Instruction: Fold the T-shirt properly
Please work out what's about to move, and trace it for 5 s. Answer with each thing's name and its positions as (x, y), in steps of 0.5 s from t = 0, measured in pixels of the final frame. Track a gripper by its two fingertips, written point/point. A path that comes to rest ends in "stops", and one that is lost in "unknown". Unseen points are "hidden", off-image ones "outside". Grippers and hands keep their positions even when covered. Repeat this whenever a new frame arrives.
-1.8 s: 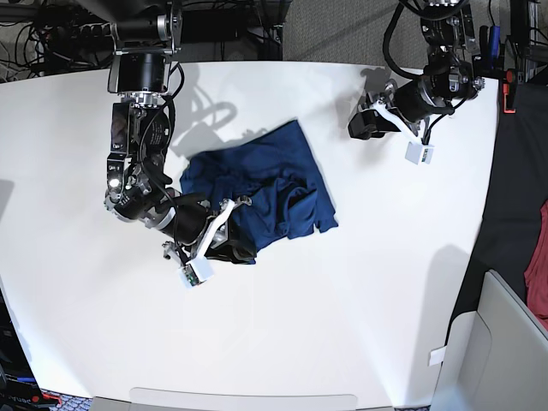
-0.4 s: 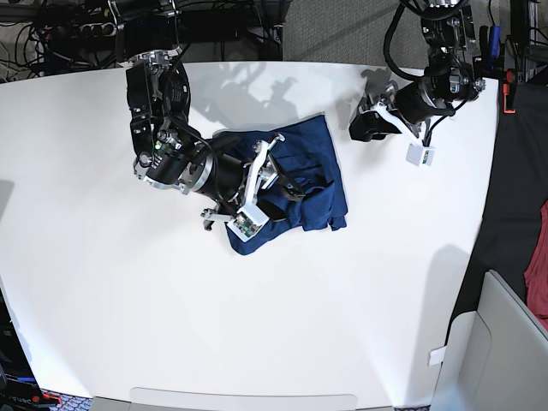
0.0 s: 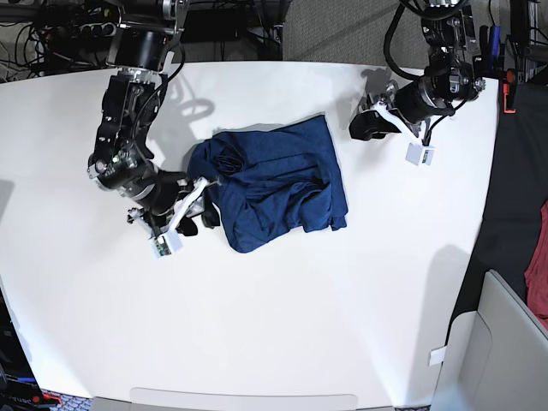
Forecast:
navy blue T-shirt: (273, 180) (273, 180) (273, 178) (280, 179) (296, 176) (295, 170) stops
robot's left gripper: (366, 135)/(353, 135) (365, 135)/(352, 135) (365, 135)/(353, 135) (365, 135)/(353, 135) (366, 134)/(353, 134) (382, 137)/(370, 138) (386, 150)/(371, 148) (360, 168)/(345, 164) (327, 169)/(312, 162) (346, 200)/(329, 193) (328, 190)/(311, 179)
robot's right gripper: (221, 216)/(202, 224) (245, 243)/(229, 246) (248, 233)/(247, 234) (262, 226)/(261, 227) (367, 163)/(366, 165) (351, 138)/(342, 153) (312, 203)/(299, 216) (236, 211)/(222, 221) (226, 211)/(213, 220) (219, 207)/(205, 215) (220, 207)/(206, 215)

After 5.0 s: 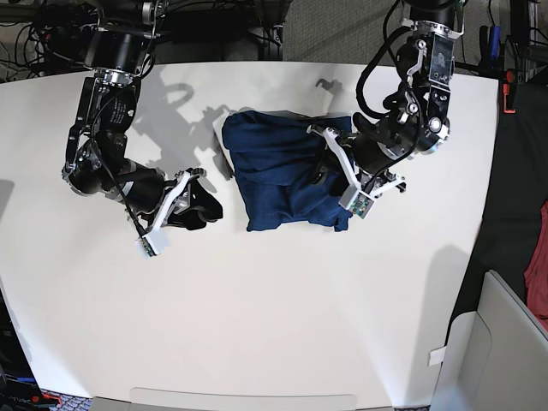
robot's left gripper: (328, 190)/(311, 179) (308, 191)/(291, 178) (308, 193)/(293, 181) (306, 191)/(302, 188) (351, 180)/(347, 177) (298, 195)/(282, 181) (297, 198)/(282, 183) (299, 193)/(286, 180) (306, 184)/(302, 180) (335, 177)/(330, 173) (339, 148)/(334, 145)
robot's right gripper: (220, 207)/(206, 215) (220, 208)/(206, 216) (221, 212)/(207, 220) (222, 214)/(208, 221) (228, 220)/(214, 226) stops

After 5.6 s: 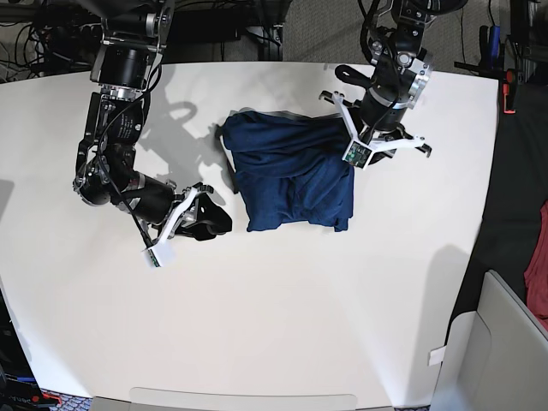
navy blue T-shirt: (294, 170) (294, 170) (294, 170) (294, 170) (296, 169) (303, 167) (307, 165) stops
robot's left gripper: (358, 166)/(348, 160) (305, 192)/(292, 180) (309, 201)/(297, 189) (310, 195)/(299, 183) (324, 194)/(321, 191) (374, 173)/(370, 171) (369, 146)/(365, 144) (388, 150)/(373, 145) (387, 145)/(372, 140) (335, 144)/(329, 141) (331, 133)/(330, 132)
robot's right gripper: (230, 220)/(217, 227) (227, 221)/(214, 227) (227, 221)/(214, 227) (227, 221)/(214, 228) (227, 221)/(213, 228) (228, 221)/(214, 228) (240, 235)/(226, 243) (316, 253)/(303, 267) (361, 215)/(354, 234) (340, 218)/(338, 226) (309, 185)/(306, 190)

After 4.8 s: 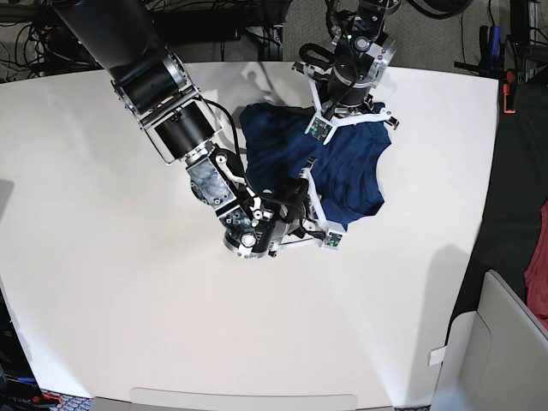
navy blue T-shirt: (312, 163) (303, 166) (297, 168) (292, 169) (281, 174) (245, 195) (207, 214) (173, 221) (168, 220) stops
robot's left gripper: (334, 126)/(333, 126) (337, 154)/(336, 153) (345, 182)/(344, 181) (407, 182)/(406, 181) (436, 179)/(435, 179) (432, 178)/(431, 178) (433, 175)/(432, 174) (433, 174)/(432, 174) (435, 166)/(434, 166) (450, 124)/(449, 124) (440, 75)/(439, 75)
robot's right gripper: (315, 192)/(313, 197) (282, 182)/(279, 187) (240, 180)/(237, 185) (309, 164)/(306, 169) (319, 134)/(317, 139) (306, 161)/(303, 165) (242, 200)/(239, 203) (221, 212)/(217, 215) (237, 213)/(233, 217) (169, 153)/(164, 156) (90, 94)/(85, 95)

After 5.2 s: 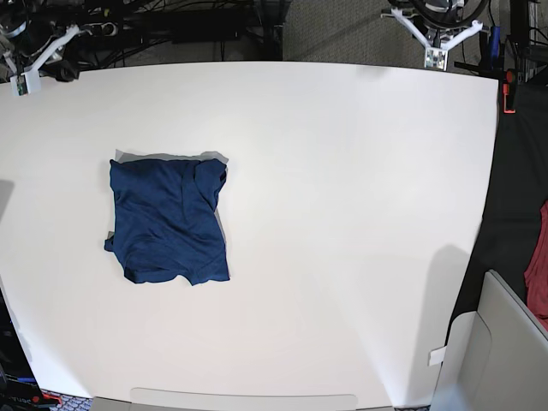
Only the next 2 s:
robot's left gripper: (432, 49)/(431, 49) outside outside (341, 2)/(340, 2) (317, 0)/(317, 1)
robot's right gripper: (78, 69)/(73, 70) outside outside (199, 2)/(195, 3) (212, 18)/(207, 17)

